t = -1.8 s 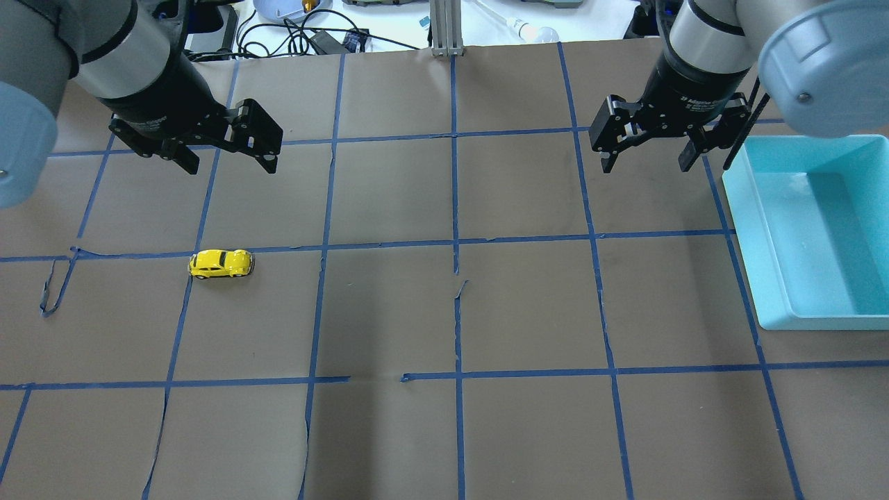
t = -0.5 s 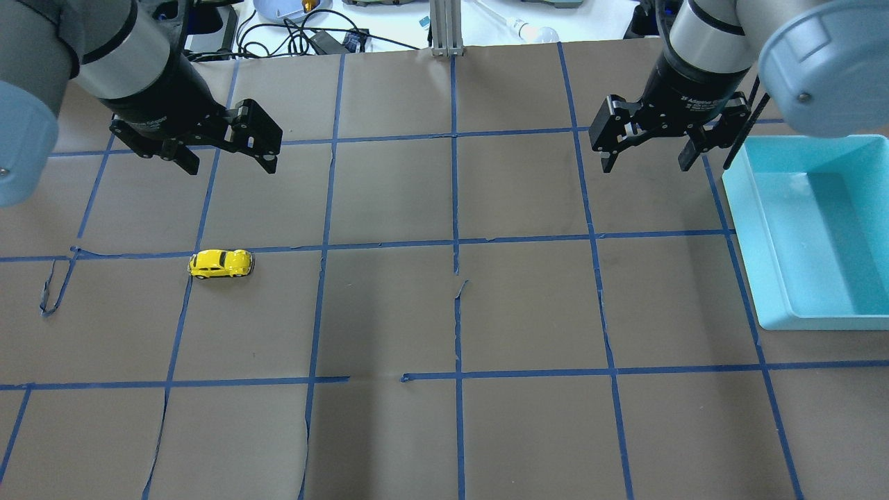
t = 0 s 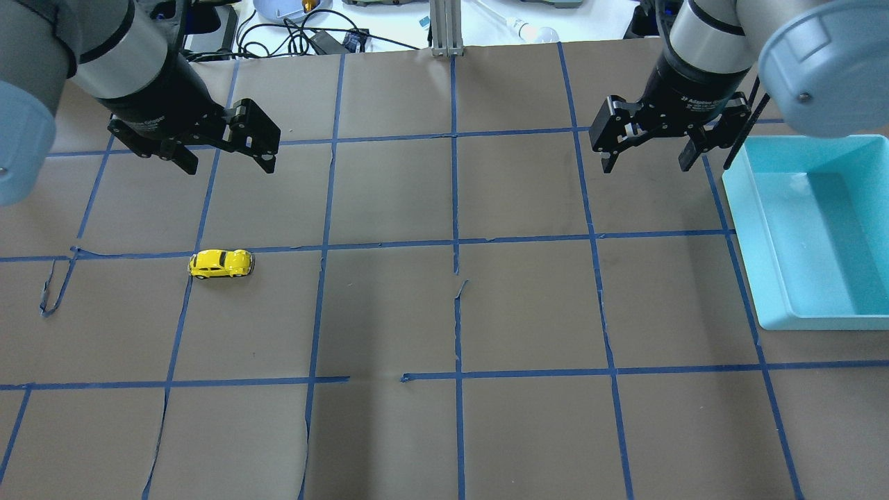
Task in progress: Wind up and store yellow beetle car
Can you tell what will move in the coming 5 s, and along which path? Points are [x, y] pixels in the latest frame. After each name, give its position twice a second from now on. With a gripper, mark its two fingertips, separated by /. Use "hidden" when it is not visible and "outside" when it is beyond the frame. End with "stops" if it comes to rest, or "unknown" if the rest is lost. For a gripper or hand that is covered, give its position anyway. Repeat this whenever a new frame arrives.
robot's left gripper: [199, 169]/[270, 167] [198, 168]/[269, 166] [198, 168]/[269, 166] [198, 168]/[269, 166] [198, 168]/[269, 166] [198, 168]/[269, 166] [197, 168]/[268, 167] [203, 182]/[259, 202] [226, 206]/[247, 249] [227, 209]/[227, 254] [225, 221]/[216, 265]

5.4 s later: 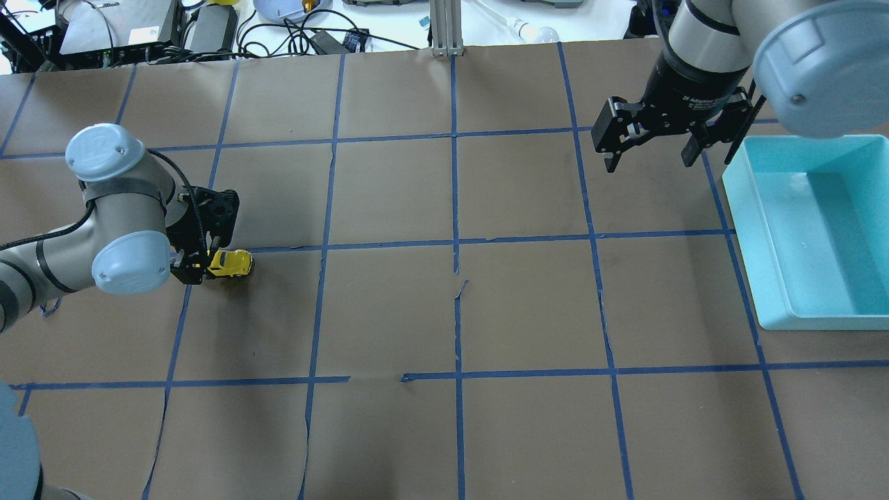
yellow beetle toy car: [221, 262] [221, 262] [221, 262] [221, 262] [221, 262] [219, 262] [213, 262] [209, 261] [207, 260] [200, 260] [193, 261]
robot's left gripper: [221, 231]/[211, 275] [214, 233]/[205, 277] [217, 238]/[210, 276] [218, 250]/[214, 269] [217, 250]/[214, 270] [215, 250]/[211, 269] [210, 251]/[206, 270] [207, 249]/[203, 268] [203, 247]/[199, 266] [197, 248]/[193, 267] [190, 250]/[187, 269]

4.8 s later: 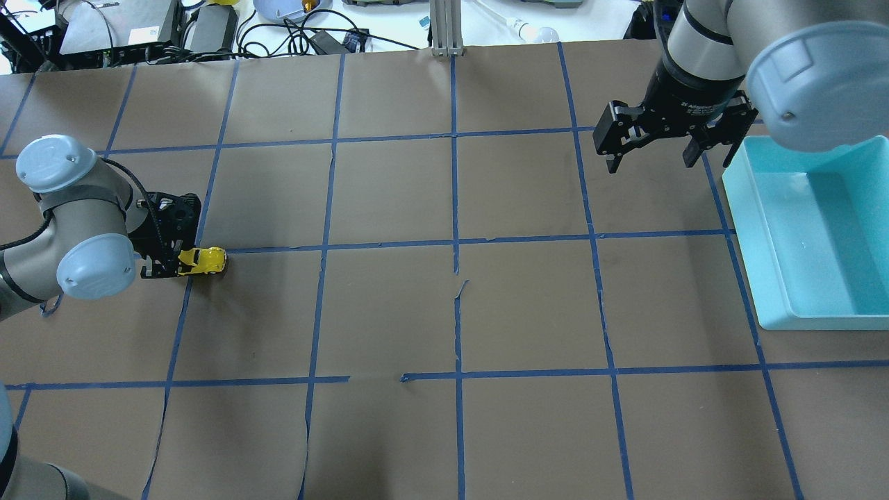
yellow beetle toy car: [195, 261] [189, 261] [176, 261] stops
robot's left gripper: [192, 250]/[189, 269] [185, 249]/[181, 268] [174, 251]/[170, 270] [169, 252]/[165, 271] [169, 244]/[161, 279] [168, 239]/[158, 282] [166, 237]/[157, 281] [164, 235]/[155, 279] [149, 223]/[138, 268] [136, 205]/[124, 251] [134, 216]/[121, 260]

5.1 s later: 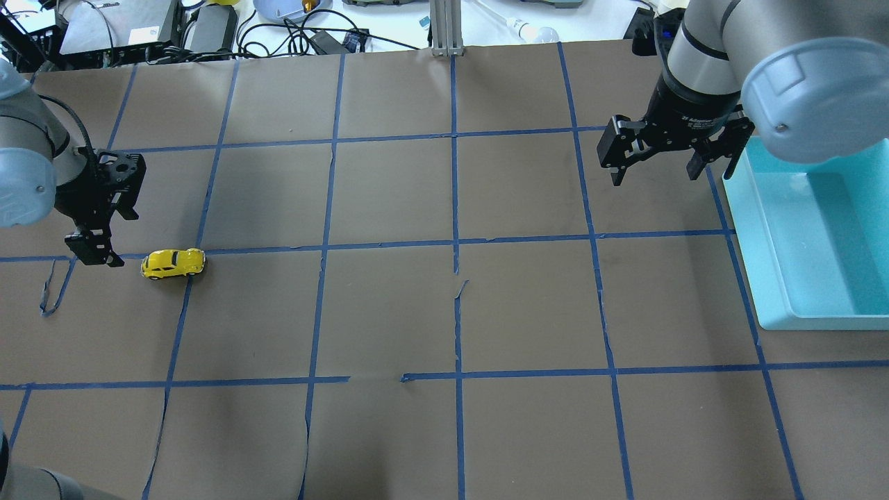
yellow beetle toy car: [174, 262] [174, 262] [193, 260] [249, 255] [324, 246] [426, 234] [487, 226] stops
robot's left gripper: [132, 220]/[120, 263] [137, 238]/[123, 278] [142, 258]/[128, 296] [144, 261]/[130, 300] [141, 240]/[132, 280] [165, 188]/[178, 227] [221, 162]/[266, 189] [246, 164]/[309, 177] [240, 171]/[307, 180] [226, 175]/[295, 183] [211, 179]/[281, 186]
robot's right gripper: [618, 179]/[688, 174] [618, 179]/[688, 174] [618, 179]/[688, 174] [618, 179]/[688, 174] [618, 179]/[688, 174] [618, 178]/[688, 173] [616, 175]/[686, 170] [602, 172]/[660, 151] [554, 200]/[592, 165] [526, 238]/[547, 196] [504, 245]/[511, 200]

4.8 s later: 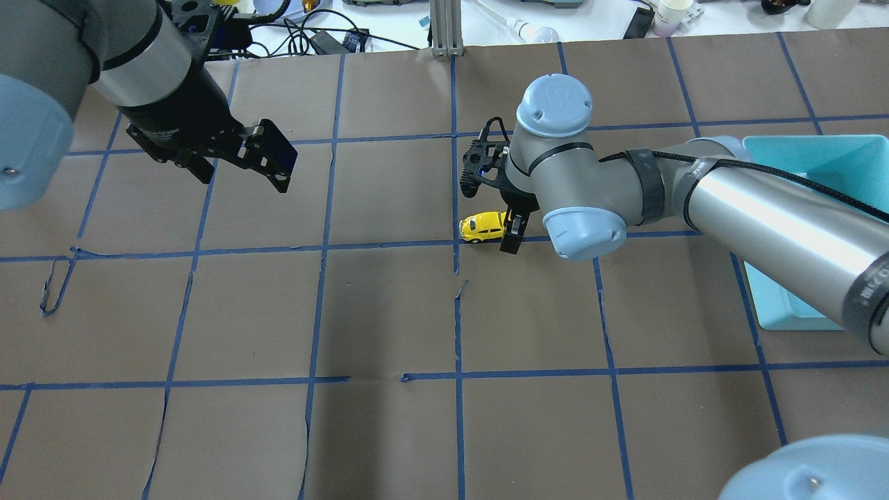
yellow beetle toy car: [490, 226] [490, 226] [490, 226] [492, 225] [502, 196] [547, 166] [722, 150] [826, 174] [834, 208] [815, 222] [800, 232]
robot's right gripper: [509, 244]/[521, 199] [496, 246]/[500, 202] [489, 242]/[493, 199] [489, 239]/[493, 209] [491, 216]/[494, 194] [570, 169]/[575, 147] [729, 156]/[731, 132] [861, 186]/[854, 162] [845, 220]/[837, 198] [822, 235]/[815, 214] [813, 235]/[805, 207]

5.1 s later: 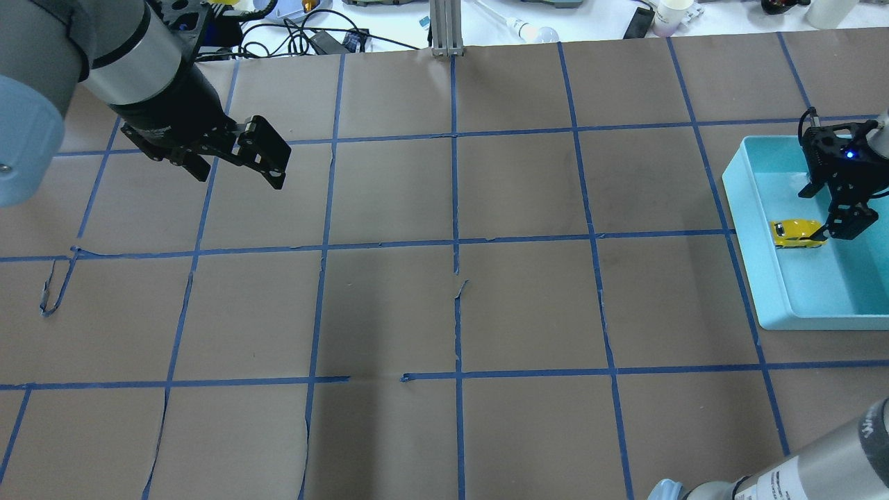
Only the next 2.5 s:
robot's right gripper: [816, 235]/[808, 200] [849, 205]/[859, 160] [833, 148]/[888, 122] [697, 117]/[769, 108] [659, 119]/[733, 117] [626, 129]/[701, 134]

